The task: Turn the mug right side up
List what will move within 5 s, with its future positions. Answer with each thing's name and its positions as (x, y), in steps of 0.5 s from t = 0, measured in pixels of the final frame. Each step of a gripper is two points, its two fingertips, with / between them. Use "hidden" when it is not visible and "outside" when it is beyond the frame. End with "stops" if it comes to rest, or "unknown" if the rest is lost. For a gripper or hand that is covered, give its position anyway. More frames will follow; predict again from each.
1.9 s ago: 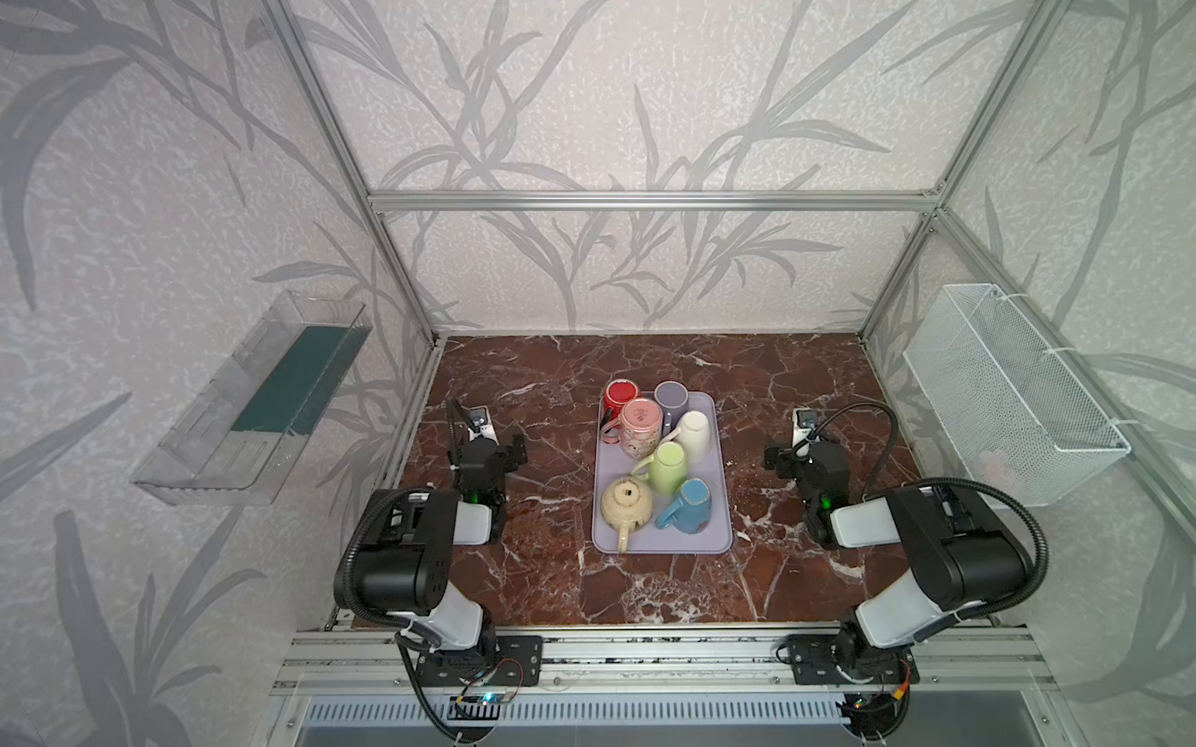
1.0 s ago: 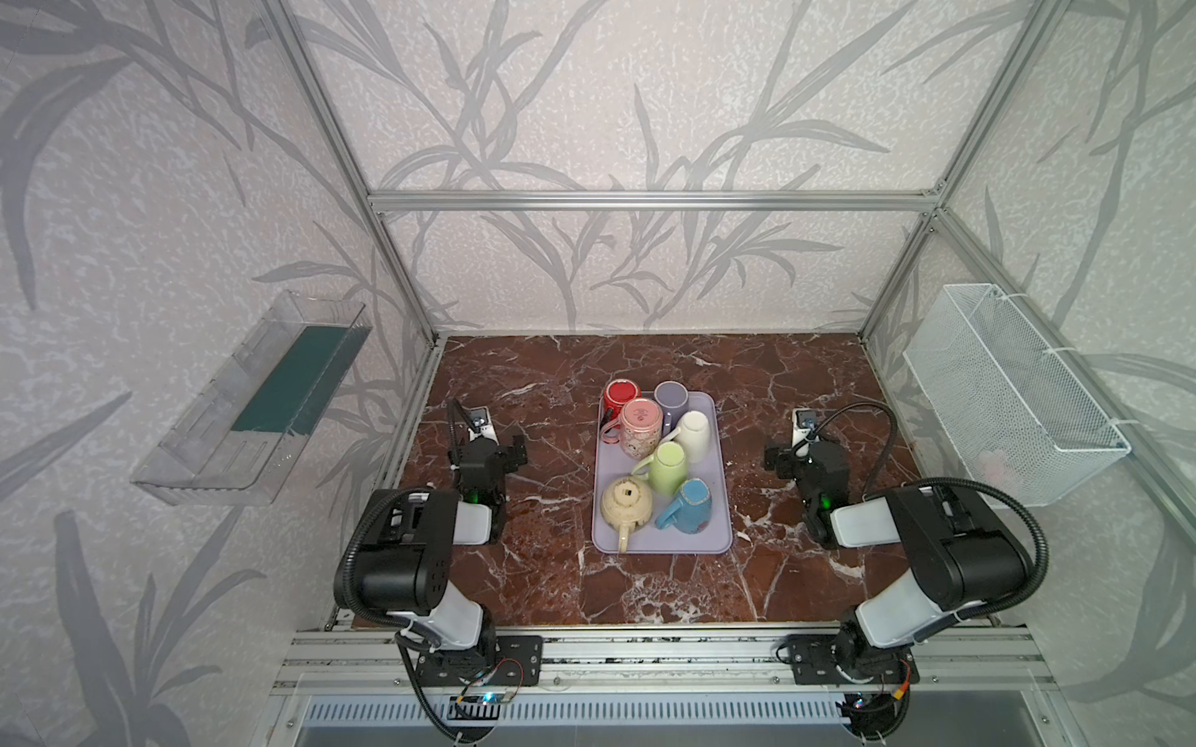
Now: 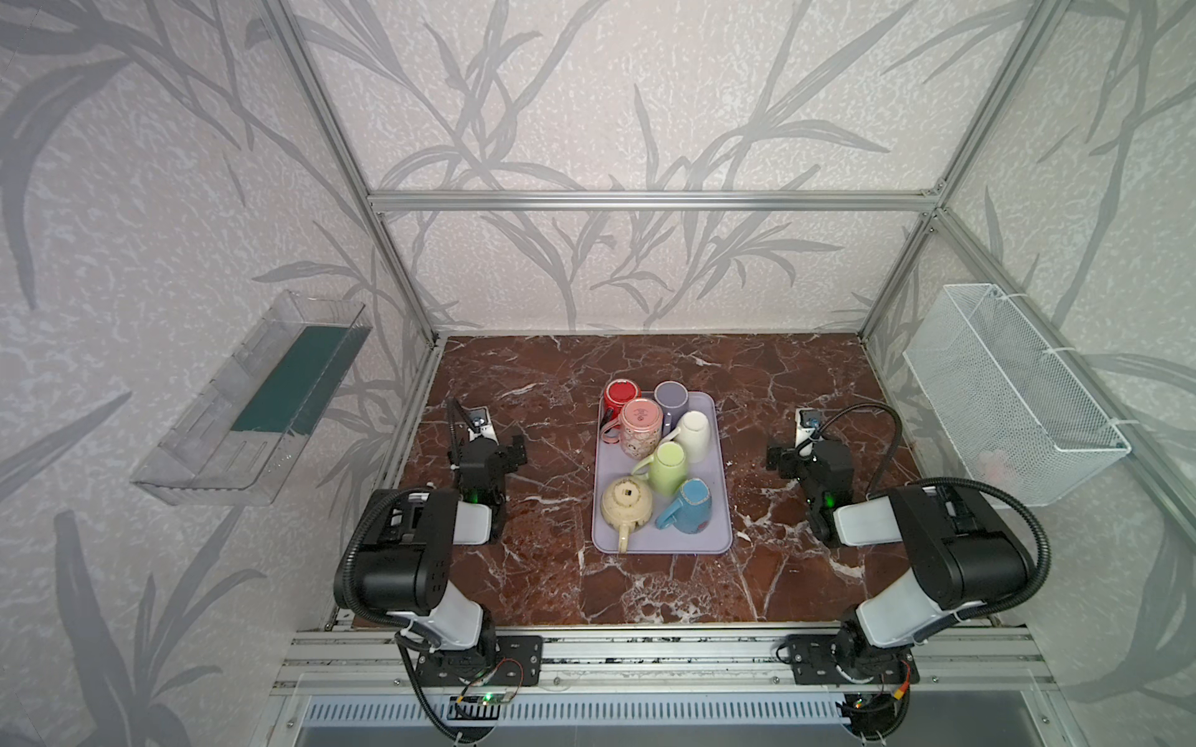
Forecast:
robot's left gripper: (465, 438)/(511, 431) (451, 398)/(500, 387) (519, 408)/(546, 401) (565, 451)/(585, 445) (583, 456)/(599, 452) (599, 454)/(607, 452) (600, 453)/(602, 453) (599, 461)/(600, 461) (595, 470)/(596, 470) (585, 469)/(595, 466) (572, 441)/(592, 436)
robot's right gripper: (771, 436)/(817, 433) (774, 399)/(819, 400) (740, 418)/(761, 424) (721, 433)/(732, 439) (710, 431)/(717, 434) (712, 433)/(713, 434) (712, 433)/(714, 434) (711, 441)/(713, 442) (710, 449)/(712, 450) (717, 446)/(726, 449) (725, 440)/(737, 443)

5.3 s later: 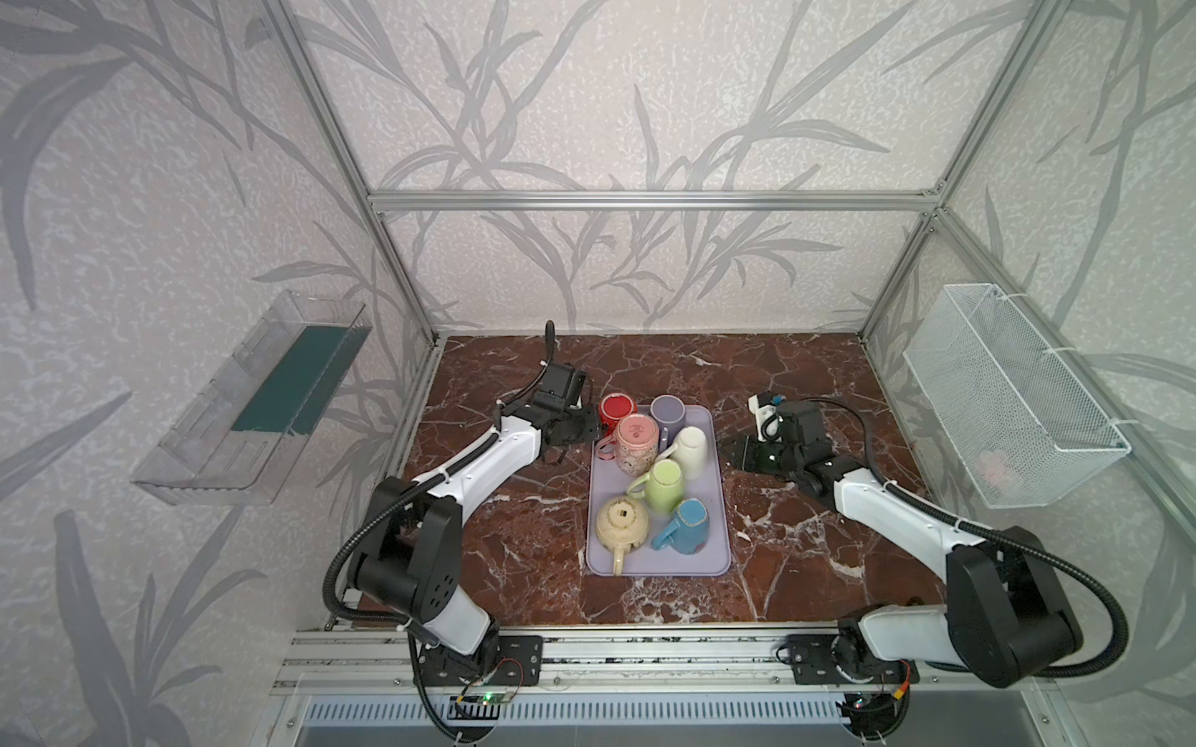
robot's left gripper: (578, 428)/(600, 424) (587, 428)/(609, 426) (592, 432)/(613, 431) (591, 454)/(611, 454) (583, 443)/(606, 447) (586, 437)/(608, 452) (595, 443)/(611, 458) (609, 448)/(622, 463) (617, 451)/(627, 464) stops
robot's right gripper: (720, 446)/(733, 449) (716, 443)/(730, 444) (714, 444)/(728, 445) (712, 445)/(726, 446) (708, 447)/(721, 447) (697, 450)/(710, 447) stops

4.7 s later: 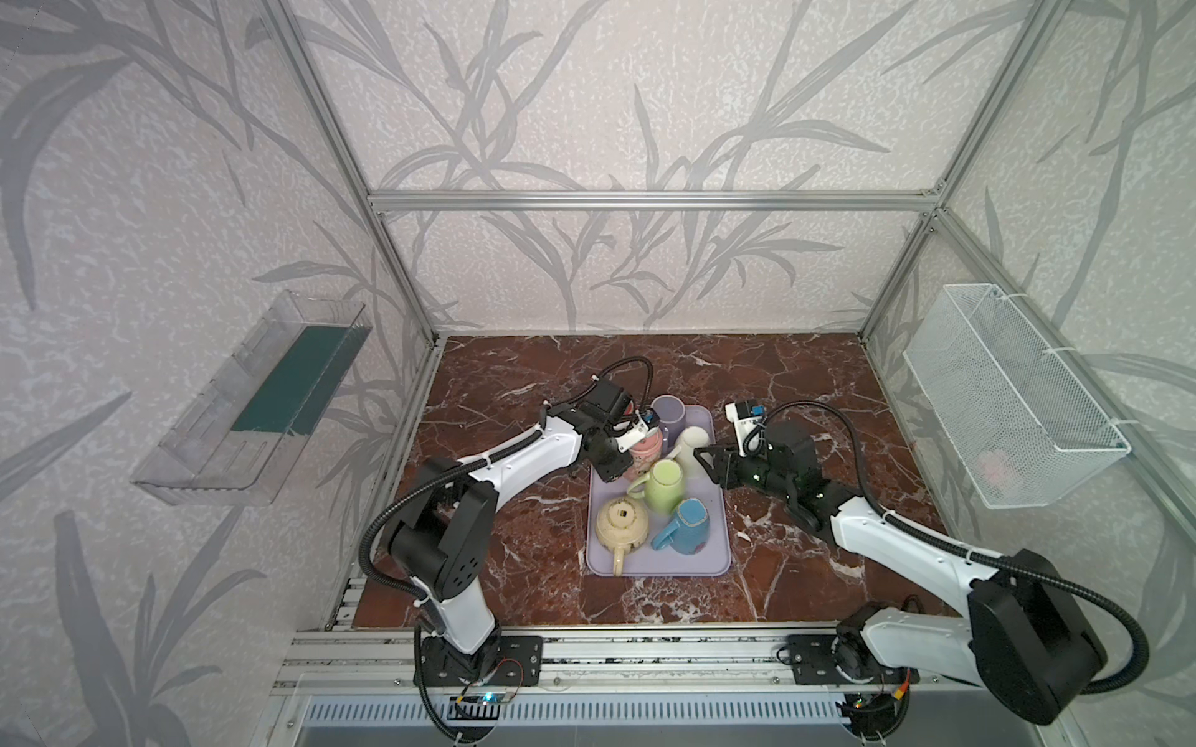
pink patterned mug: (641, 448) (645, 448) (645, 448) (641, 445) (637, 443) (641, 429) (646, 414) (654, 394) (661, 374) (666, 364) (666, 360)
robot's left gripper: (618, 456)/(625, 467) (618, 460)/(623, 468) (619, 460)/(623, 465) (616, 463)/(619, 468) (612, 455)/(617, 460) (616, 447)/(620, 451) (625, 438)/(630, 442) (640, 423)/(645, 425) (652, 402)/(656, 405) (659, 394)/(664, 396) (661, 390)/(664, 392)
robot's right gripper: (694, 453)/(707, 450) (693, 453)/(707, 451) (693, 454)/(707, 451) (692, 452)/(706, 450) (692, 452)/(706, 450) (694, 449)/(708, 445) (689, 452)/(702, 444) (681, 455)/(689, 444) (674, 432)/(675, 426) (672, 403)/(670, 396) (669, 392)/(668, 390)

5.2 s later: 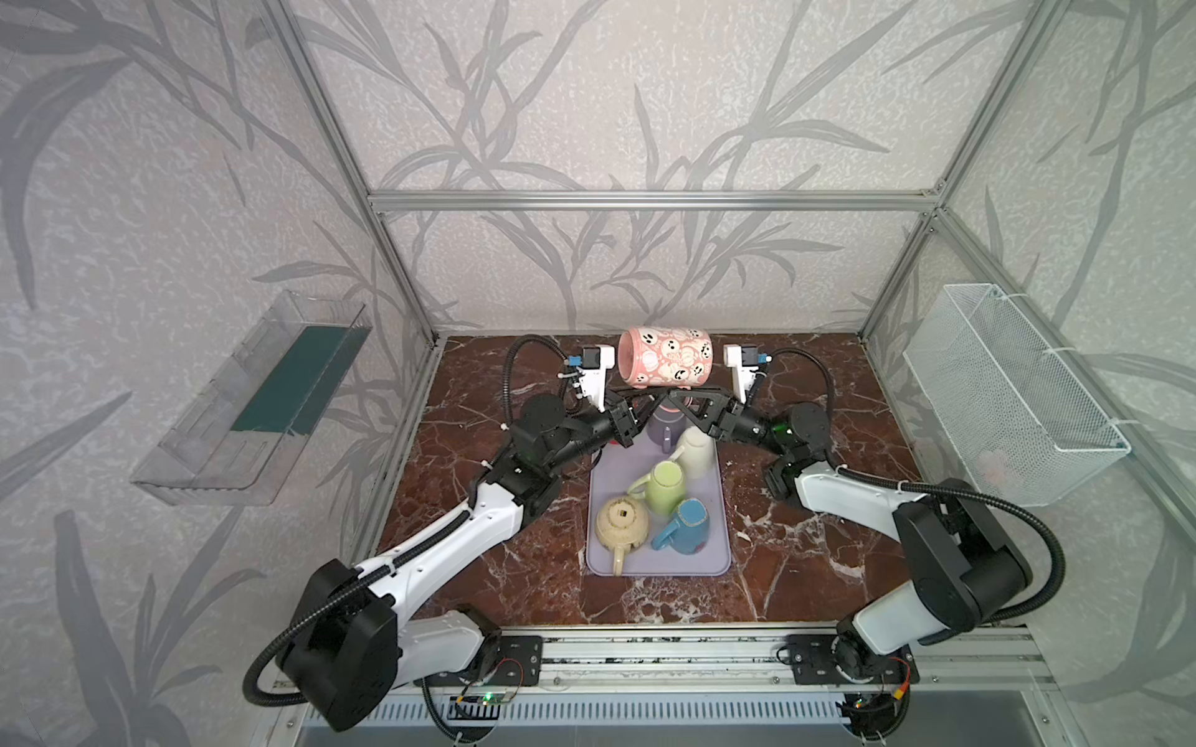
pink patterned mug: (665, 359) (665, 369) (667, 387) (671, 390) (676, 388) (695, 394) (733, 388) (756, 389) (772, 373) (776, 366) (782, 366)
robot's left gripper: (662, 390)/(666, 392) (663, 396)/(668, 398) (654, 424)/(669, 429) (640, 423)/(665, 432) (627, 428)/(654, 436) (608, 428)/(641, 436) (574, 417)/(623, 426) (565, 424)/(614, 434) stops
robot's right gripper: (670, 392)/(669, 390) (674, 396)/(673, 394) (683, 414)/(684, 414) (689, 413)/(690, 413) (698, 408)/(698, 409) (713, 412)/(716, 414) (742, 404)/(749, 405) (765, 401)/(773, 402) (777, 382)/(785, 383) (782, 376)/(789, 376) (789, 376)/(797, 377)

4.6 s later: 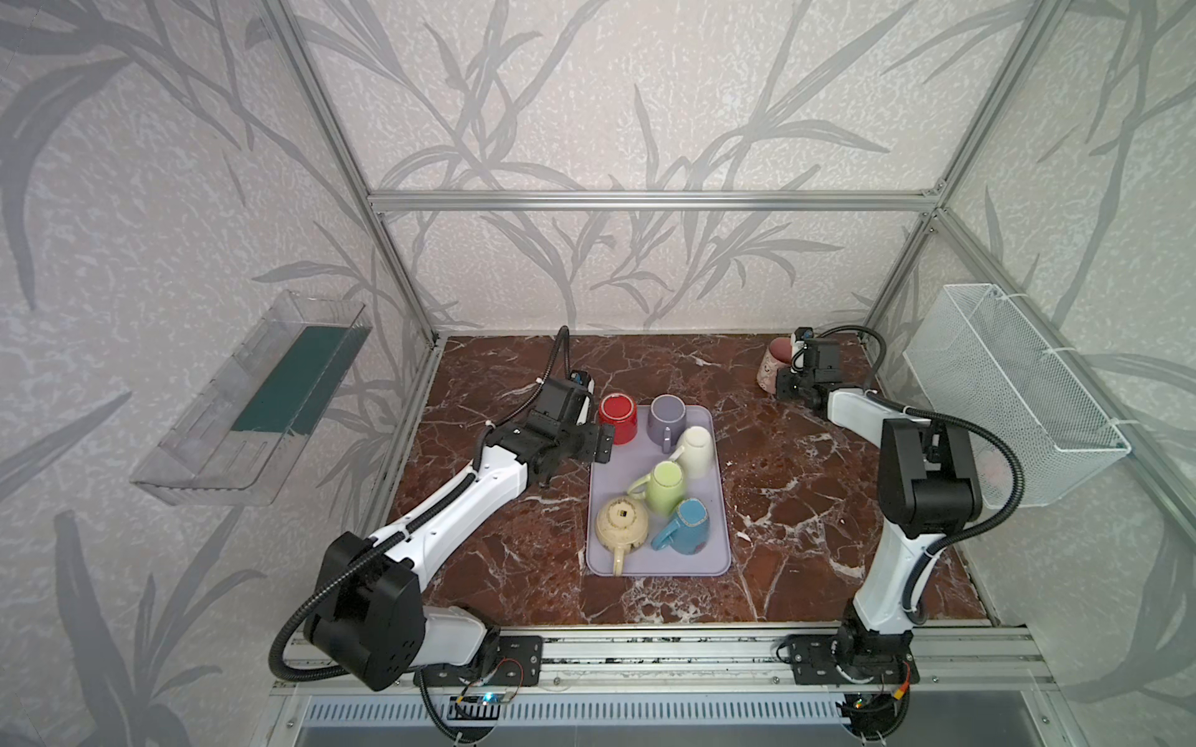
robot's left gripper: (564, 428)/(609, 437) (569, 425)/(609, 435) (577, 424)/(613, 435) (576, 417)/(611, 427) (579, 423)/(613, 432) (581, 436)/(608, 444) (588, 433)/(610, 440) (592, 432)/(608, 437) (599, 433)/(611, 437) stops
robot's right gripper: (785, 375)/(793, 375) (790, 378)/(799, 378) (792, 373)/(812, 374) (786, 370)/(811, 374) (731, 438)/(752, 436) (726, 446)/(740, 446) stops

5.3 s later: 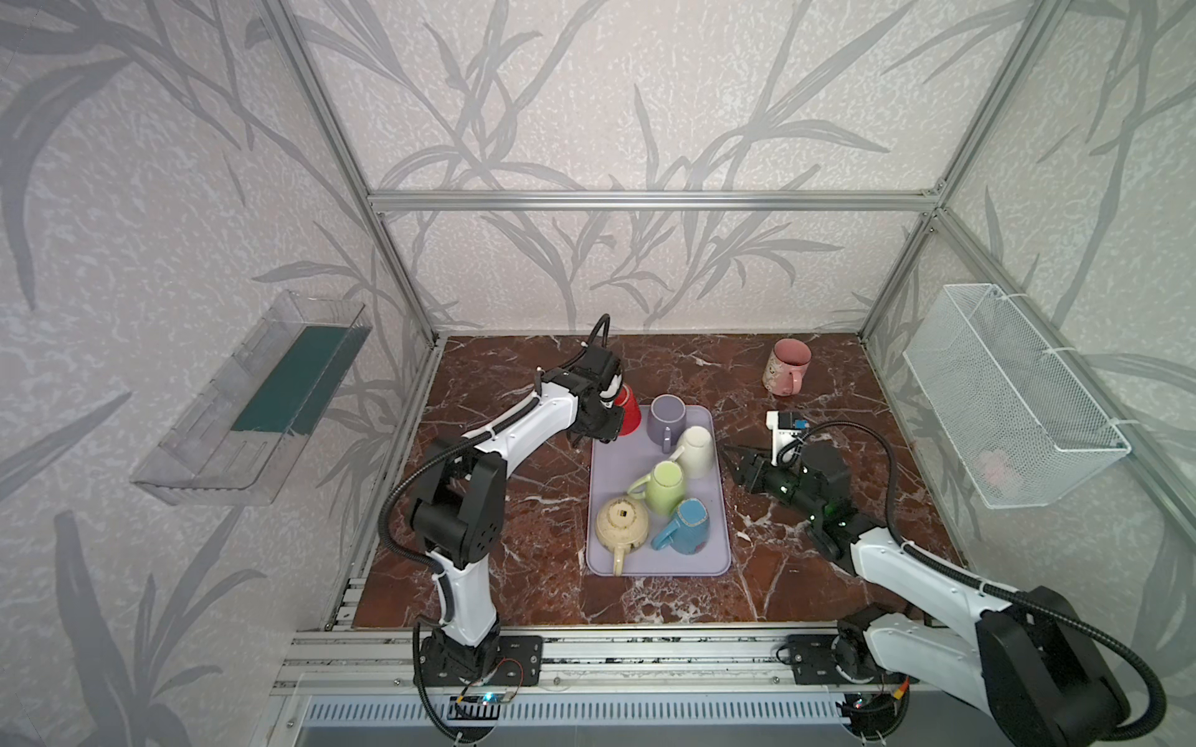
red mug: (622, 411) (630, 405) (638, 402) (645, 388) (653, 378) (659, 372) stops
robot's left gripper: (606, 429)/(610, 430) (615, 427)/(619, 428) (632, 428)/(635, 428) (644, 419)/(647, 418) (656, 407)/(658, 407) stops
robot's right gripper: (720, 449)/(736, 449) (715, 446)/(729, 444) (706, 444)/(716, 439) (689, 441)/(695, 434) (677, 416)/(679, 414) (669, 404)/(670, 403) stops

